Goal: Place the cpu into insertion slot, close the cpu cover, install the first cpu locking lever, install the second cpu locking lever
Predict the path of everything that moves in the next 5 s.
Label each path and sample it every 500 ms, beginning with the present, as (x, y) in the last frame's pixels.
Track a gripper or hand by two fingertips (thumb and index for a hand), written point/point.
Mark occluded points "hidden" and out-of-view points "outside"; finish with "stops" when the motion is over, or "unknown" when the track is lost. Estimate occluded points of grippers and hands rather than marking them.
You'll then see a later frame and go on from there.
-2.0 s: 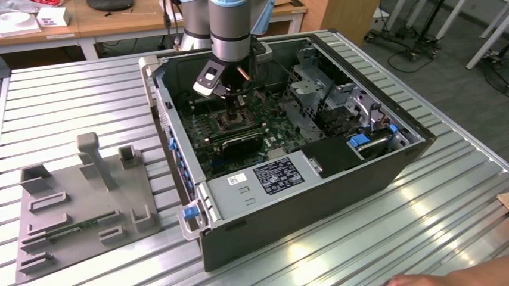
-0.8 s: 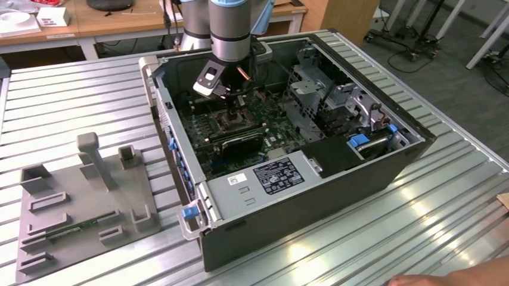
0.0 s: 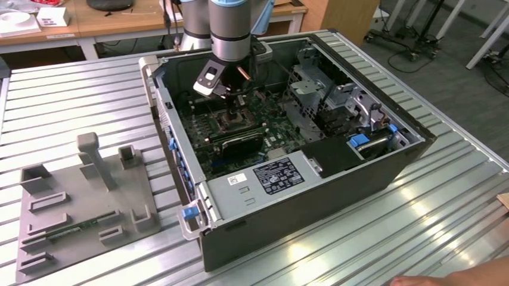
human hand: (400, 285)/(391, 284) (400, 285)/(391, 284) (400, 285)/(391, 284) outside outside (390, 285)/(379, 284) stops
gripper: (233, 120)/(233, 120) (233, 117)/(233, 117) (234, 114)/(234, 114) (234, 114)/(234, 114) (234, 114)/(234, 114) (235, 114)/(235, 114) (235, 114)/(234, 114) (235, 113)/(235, 113) (235, 112)/(235, 112) stops

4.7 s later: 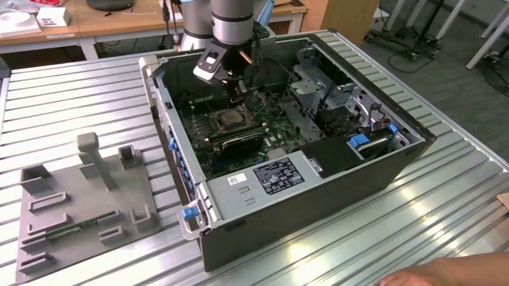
gripper: (235, 110)/(235, 110) (235, 108)/(235, 108) (235, 108)/(235, 108) (235, 108)/(235, 108) (235, 106)/(235, 106) (235, 103)/(235, 103) (235, 100)/(235, 100) (235, 98)/(235, 98) stops

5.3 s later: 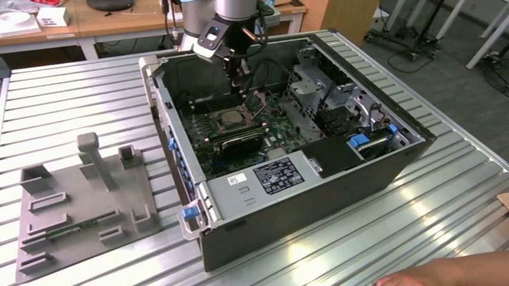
gripper: (236, 96)/(236, 96) (237, 94)/(237, 94) (239, 92)/(239, 92) (240, 91)/(240, 91) (242, 89)/(242, 89) (245, 88)/(244, 88) (248, 87)/(248, 87) (250, 87)/(250, 87) (250, 87)/(250, 87) (252, 86)/(252, 86) (255, 85)/(255, 85)

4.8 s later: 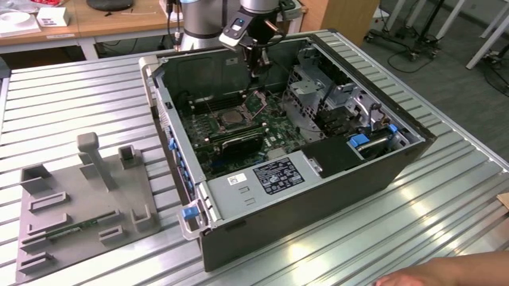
gripper: (254, 86)/(254, 86) (257, 85)/(257, 85) (260, 84)/(260, 84) (264, 84)/(264, 84) (266, 83)/(266, 83) (266, 83)/(266, 83) (269, 83)/(269, 83) (271, 84)/(271, 84) (273, 87)/(272, 87) (274, 90)/(274, 90) (275, 93)/(274, 93)

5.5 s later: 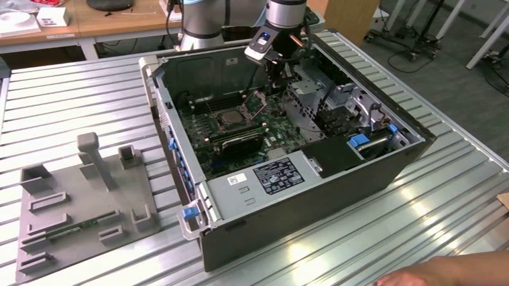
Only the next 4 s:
gripper: (275, 95)/(274, 95) (275, 95)/(274, 95) (274, 96)/(274, 96) (274, 98)/(274, 98) (274, 99)/(274, 99) (272, 100)/(272, 100) (270, 100)/(270, 100) (267, 101)/(267, 101) (262, 102)/(262, 102)

